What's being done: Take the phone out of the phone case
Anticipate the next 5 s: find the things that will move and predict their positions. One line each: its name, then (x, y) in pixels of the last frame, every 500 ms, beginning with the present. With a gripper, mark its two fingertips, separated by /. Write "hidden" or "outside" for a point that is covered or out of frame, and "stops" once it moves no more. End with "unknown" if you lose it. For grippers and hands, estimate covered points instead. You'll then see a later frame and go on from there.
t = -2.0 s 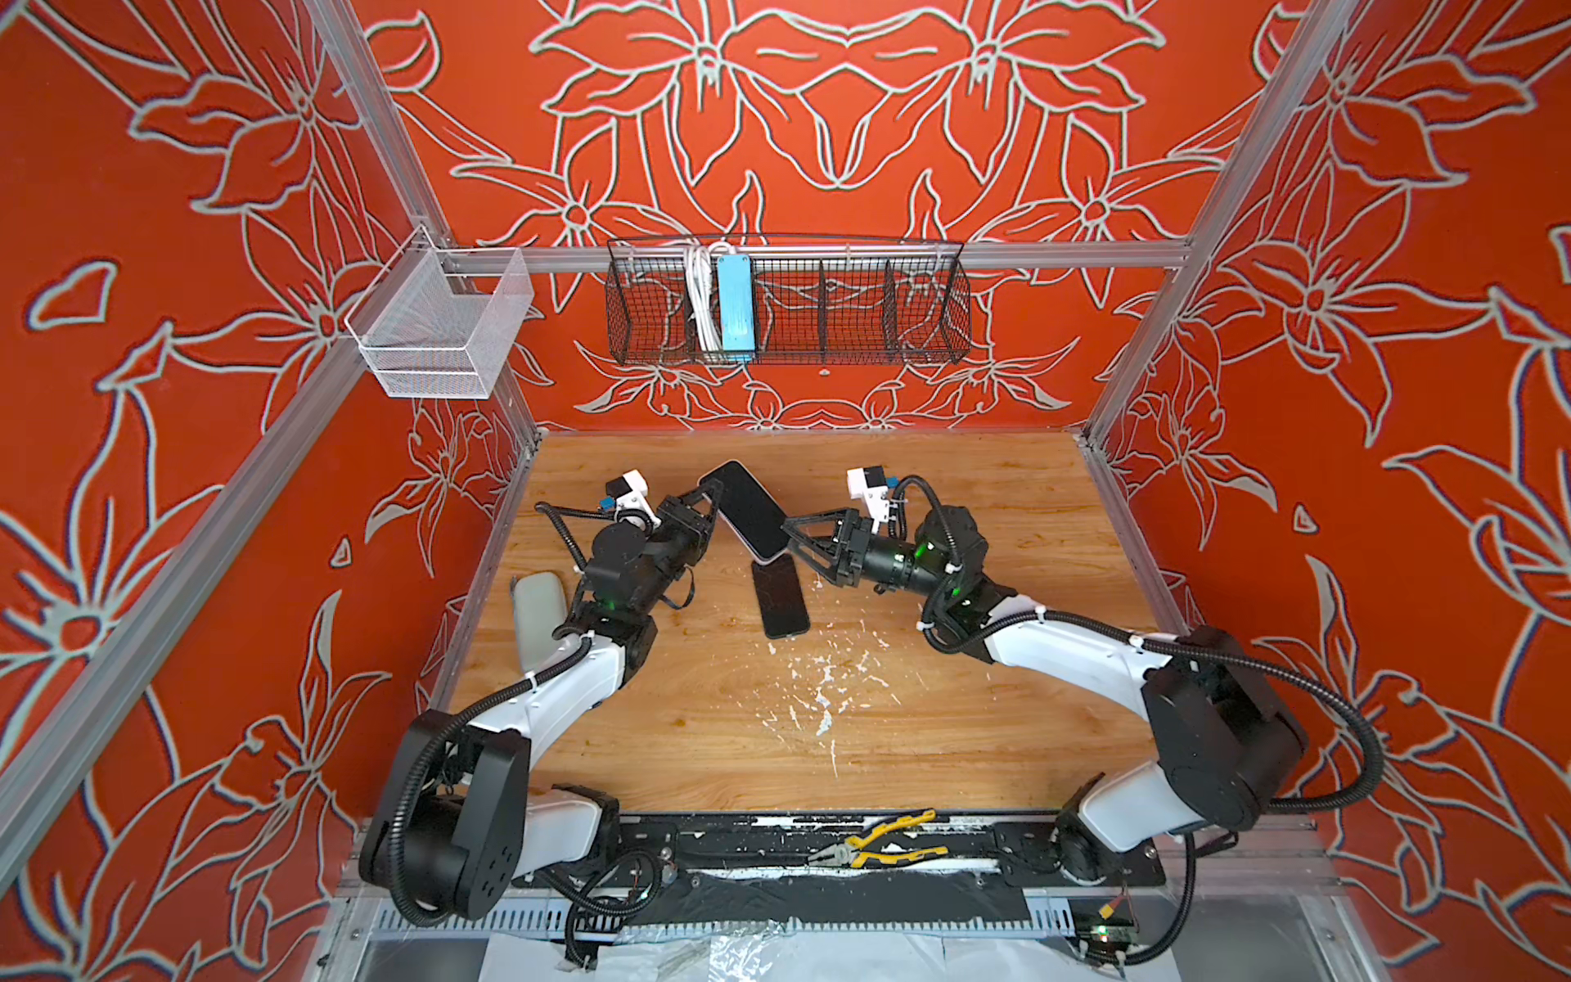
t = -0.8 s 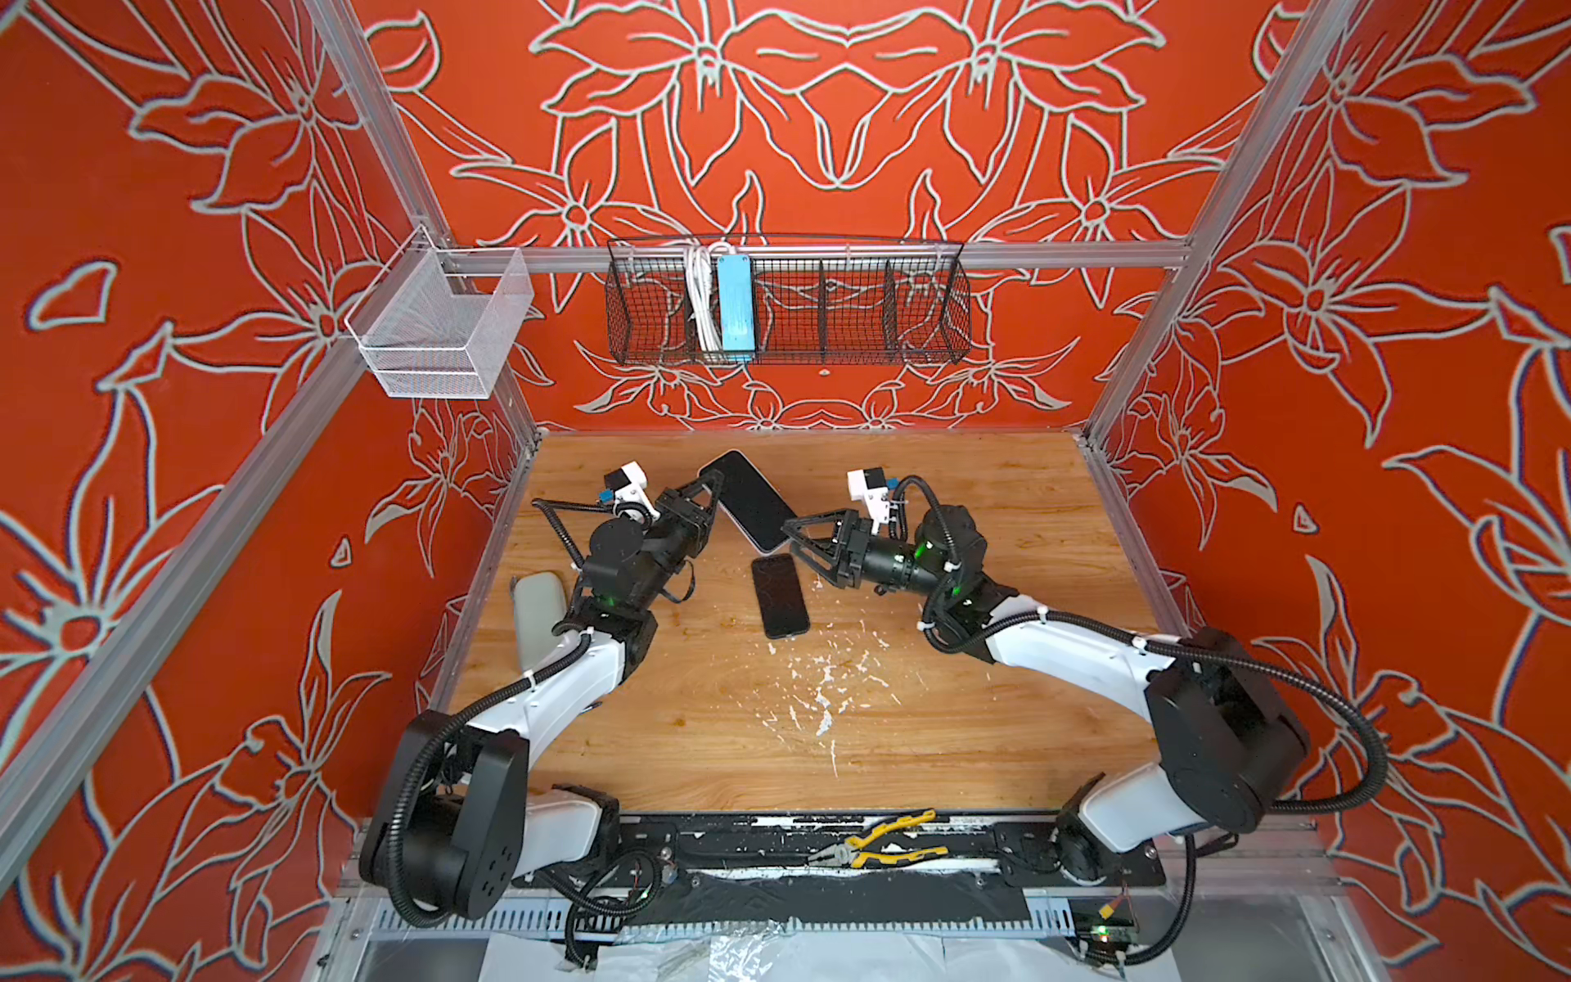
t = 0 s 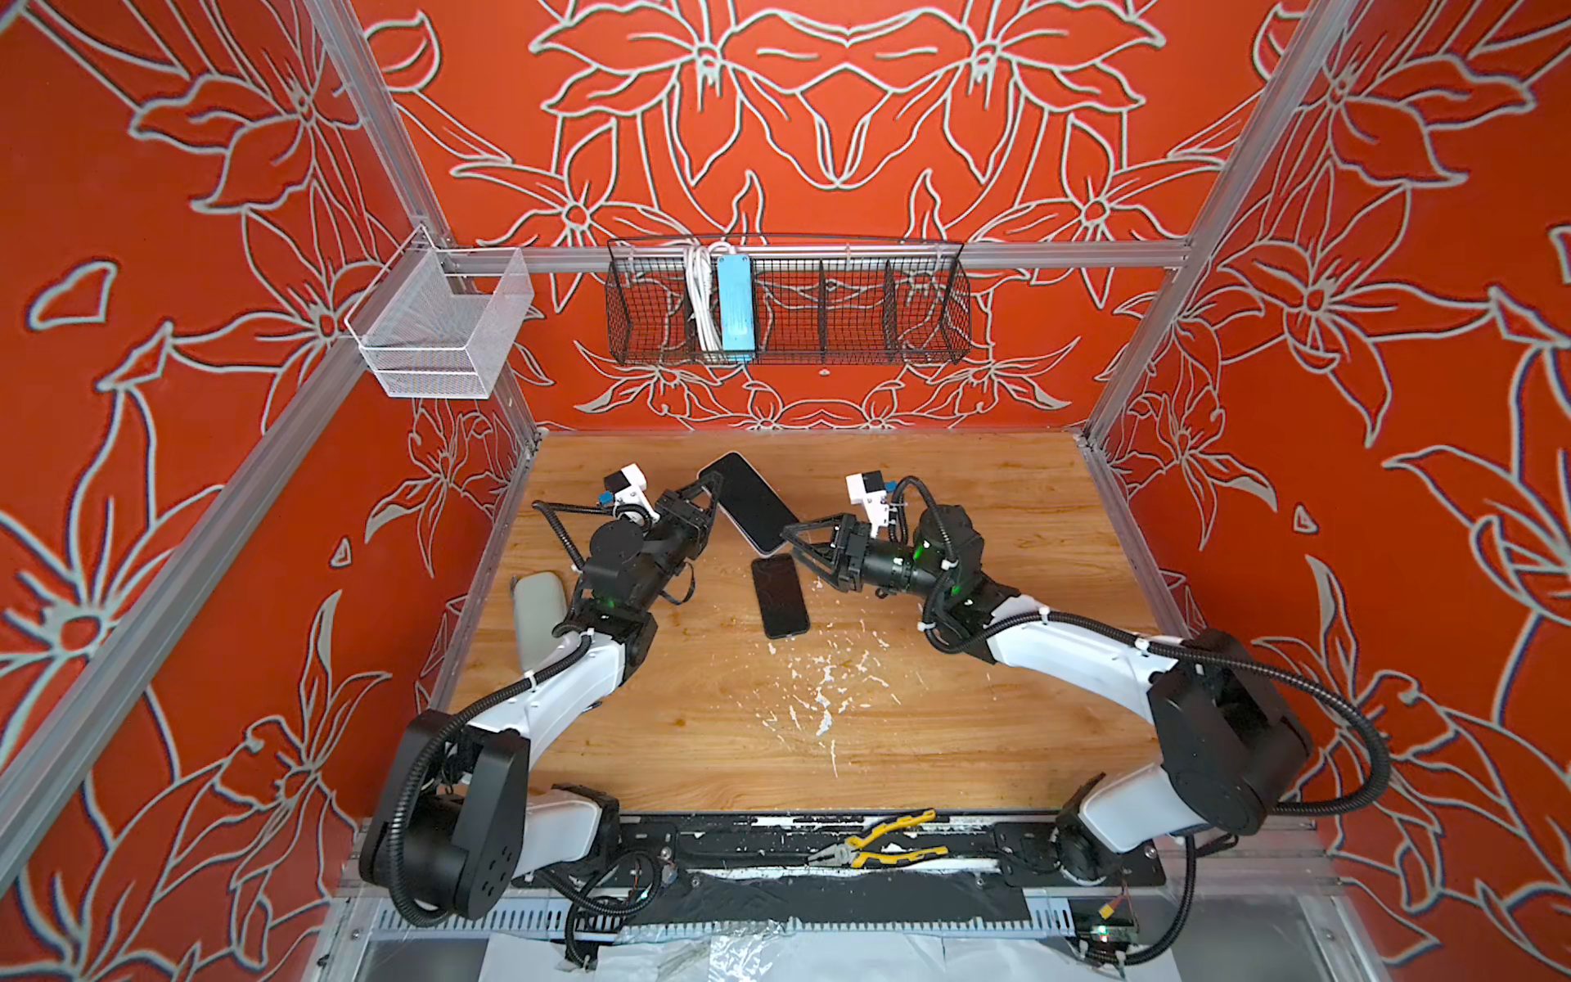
robot's left gripper: (718, 479)/(718, 476) (719, 479)/(719, 476) (720, 481)/(721, 478) (722, 480)/(722, 478) (721, 479)/(722, 476) (721, 479)/(722, 476) (723, 479)/(723, 476) (739, 480)/(739, 477) stops

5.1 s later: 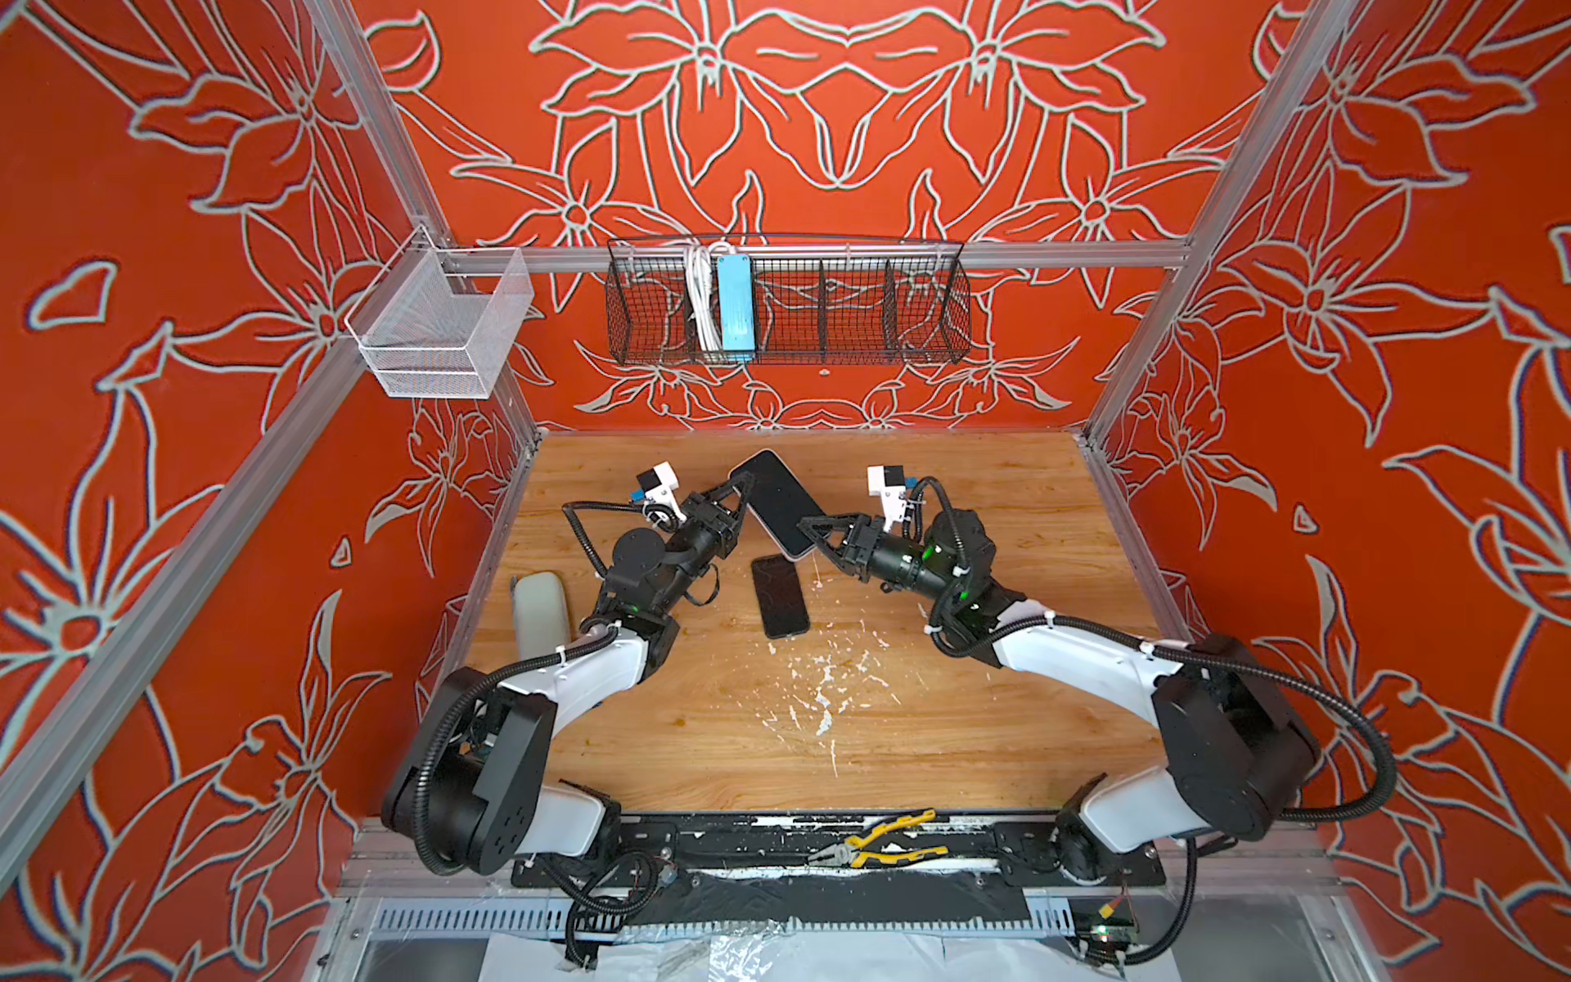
black smartphone: (778, 503) (778, 503) (792, 485) (797, 477) stops
pink phone case: (778, 506) (778, 503) (792, 487) (797, 480) (796, 471) (793, 469) (793, 469) (793, 469) (788, 471) stops
robot's left gripper: (749, 479)/(749, 477) (748, 479)/(748, 476) (747, 490)/(750, 471) (741, 514)/(749, 491) (748, 543)/(766, 527) (749, 551)/(771, 537) (750, 552)/(772, 537) (774, 545)/(793, 535) (781, 538)/(798, 529) (783, 530)/(796, 521) (781, 523)/(790, 514)
robot's right gripper: (804, 520)/(805, 524) (809, 518)/(810, 519) (819, 504)/(819, 506) (823, 495)/(823, 497) (820, 487)/(820, 488) (817, 487)/(817, 489) (817, 487)/(817, 489) (816, 487)/(815, 488) (811, 489)/(810, 491) stops

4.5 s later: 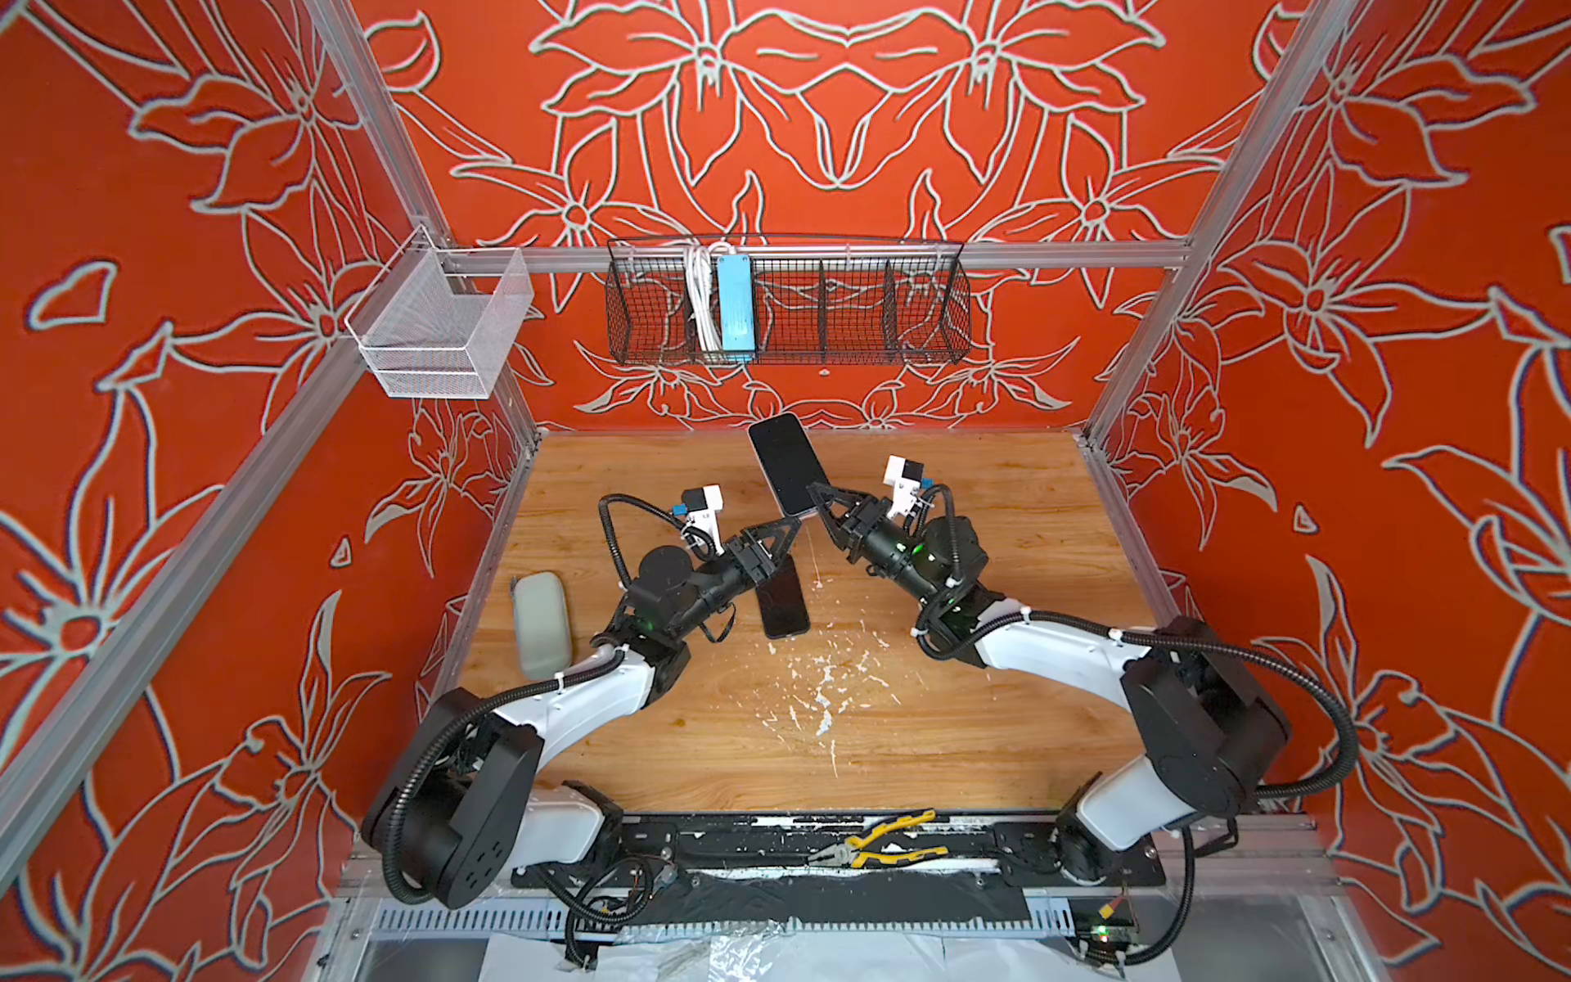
black smartphone: (790, 464) (785, 475) (790, 482) (801, 487) (813, 491) (836, 532) (868, 596) (871, 619) stops
pink phone case: (788, 466) (783, 477) (780, 480) (778, 477) (776, 475) (763, 468) (743, 459) stops
robot's left gripper: (783, 530)/(796, 521) (781, 523)/(790, 514) (787, 514)/(788, 512) (792, 511)/(794, 510) (790, 511)/(793, 510) (755, 490)/(758, 489) (742, 492)/(745, 491) stops
robot's right gripper: (811, 488)/(811, 490) (806, 497)/(806, 499) (805, 499)/(804, 501) (811, 498)/(810, 500) (825, 497)/(825, 499) (865, 558)/(866, 560) (884, 616)/(886, 619) (880, 635)/(882, 637) (873, 635)/(876, 641) (884, 632)/(890, 641) (889, 650)/(896, 661)

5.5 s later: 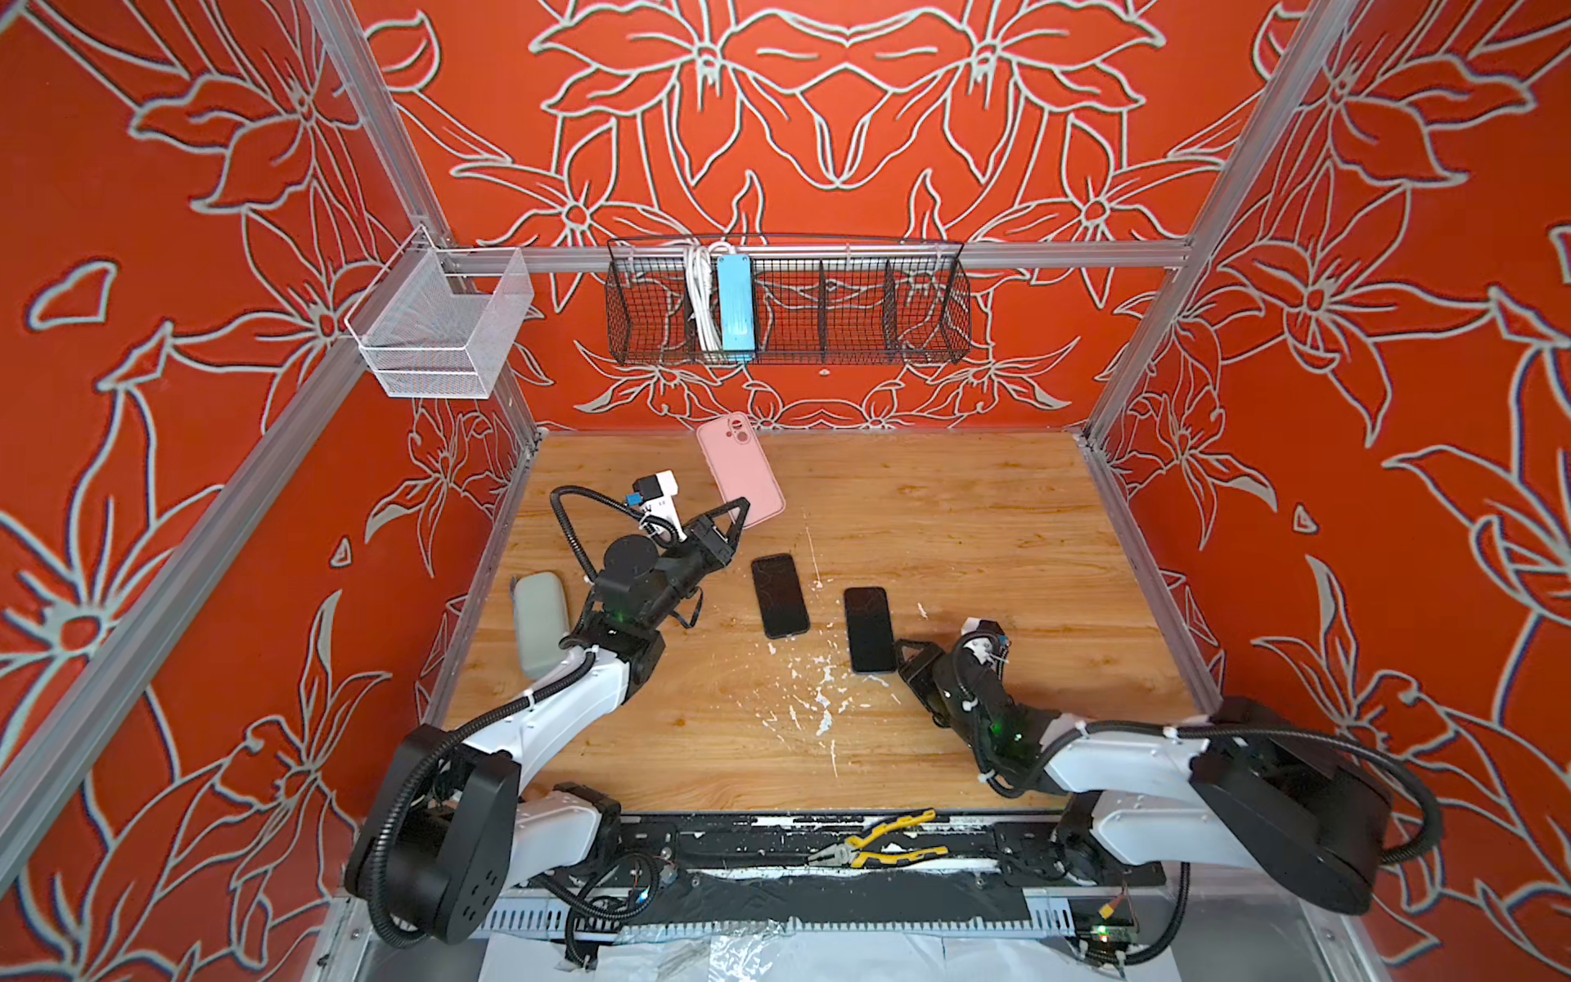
pink phone case: (739, 469) (815, 518) (864, 544) (913, 569) (939, 596) (948, 621) (952, 633) stops
robot's left gripper: (742, 504)/(745, 503) (813, 550)/(815, 549) (897, 583)/(900, 581) (926, 602)/(929, 601) (938, 625)/(942, 622) (938, 638)/(945, 632) (936, 657)/(943, 651) (942, 618)/(967, 609) (788, 567)/(837, 544) (637, 546)/(684, 513) (607, 543)/(650, 504)
robot's right gripper: (894, 641)/(904, 656) (940, 591)/(957, 607) (958, 560)/(998, 580) (964, 551)/(1008, 569) (967, 552)/(1011, 570) (964, 558)/(1007, 576) (966, 559)/(1009, 578) (951, 555)/(999, 572) (889, 514)/(943, 523) (793, 542)/(846, 538) (764, 567)/(816, 559)

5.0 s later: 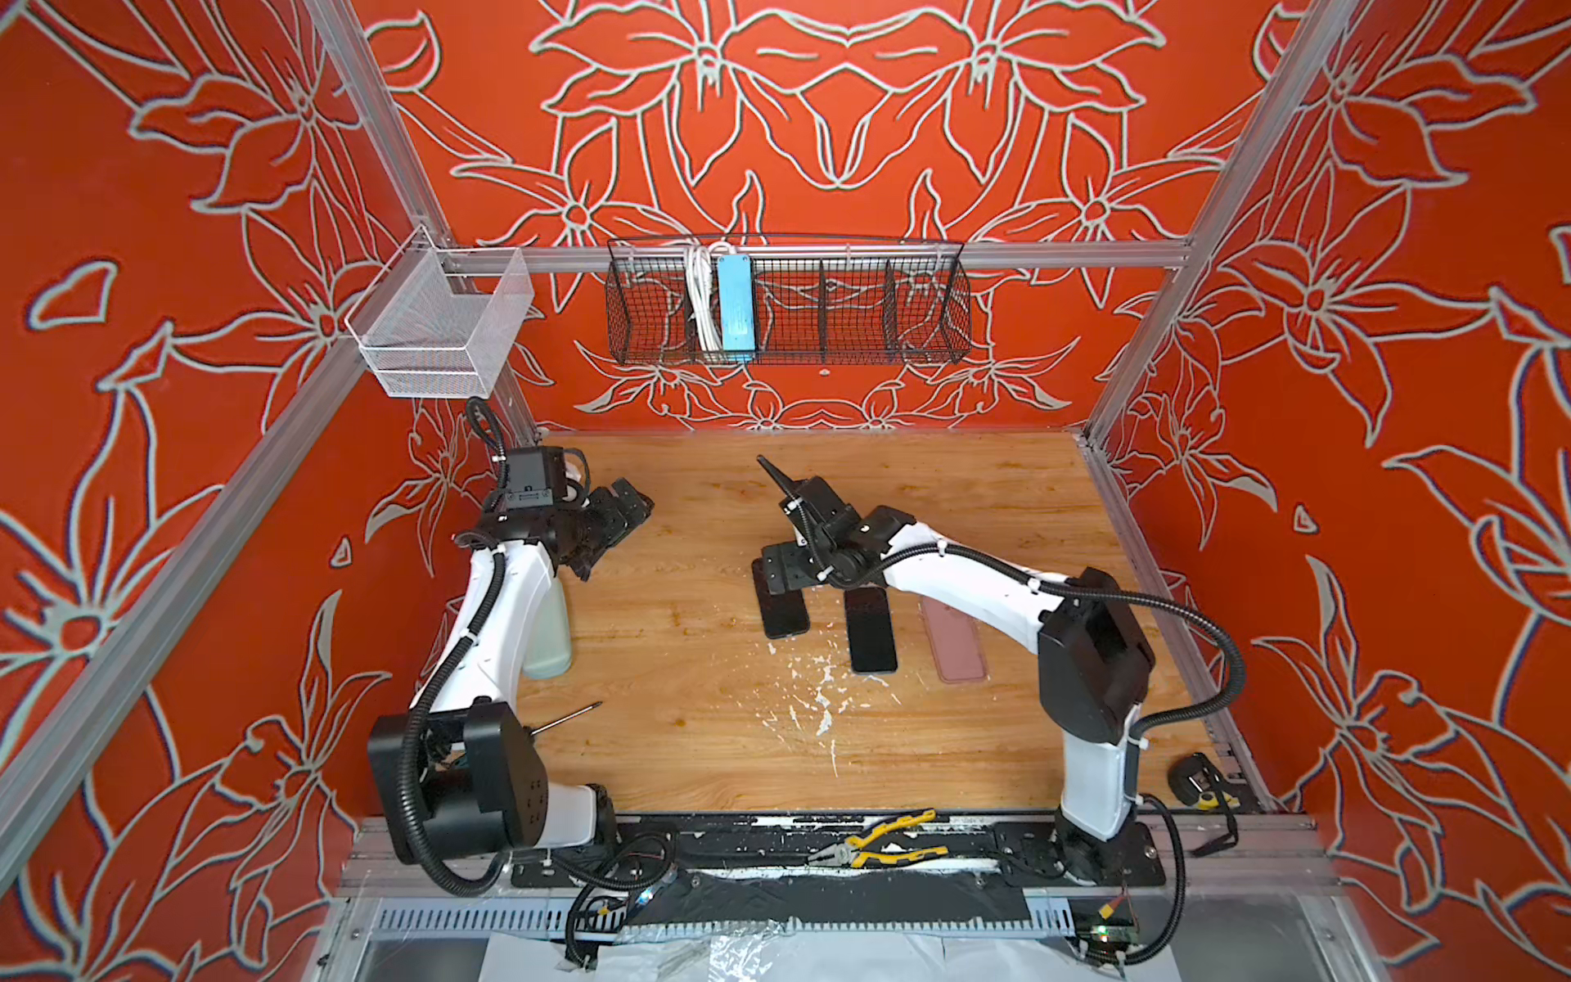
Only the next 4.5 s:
robot's left gripper: (607, 543)/(650, 504) (603, 547)/(647, 510) (598, 549)/(639, 510) (596, 548)/(636, 509) (596, 548)/(636, 509) (597, 549)/(636, 510) (607, 561)/(642, 519) (670, 603)/(703, 561) (686, 611)/(716, 567) (684, 606)/(715, 563)
robot's right gripper: (764, 567)/(816, 559) (754, 591)/(806, 583) (752, 605)/(803, 596) (756, 612)/(804, 603) (759, 613)/(800, 604) (758, 612)/(798, 604) (758, 611)/(796, 601) stops

